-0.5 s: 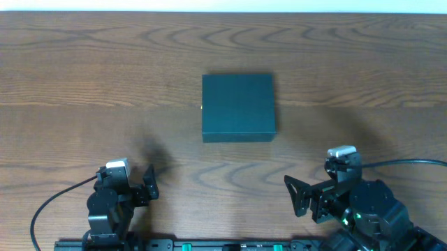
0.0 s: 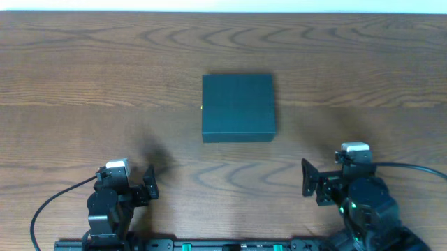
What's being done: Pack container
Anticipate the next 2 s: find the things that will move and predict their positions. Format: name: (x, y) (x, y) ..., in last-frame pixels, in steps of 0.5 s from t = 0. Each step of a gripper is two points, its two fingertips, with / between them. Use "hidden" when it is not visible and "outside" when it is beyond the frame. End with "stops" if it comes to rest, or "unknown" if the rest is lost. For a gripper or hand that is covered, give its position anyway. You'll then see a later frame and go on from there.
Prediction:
robot's right gripper: (303, 161)/(344, 157) (299, 165)/(335, 163) (297, 168)/(333, 166) stops

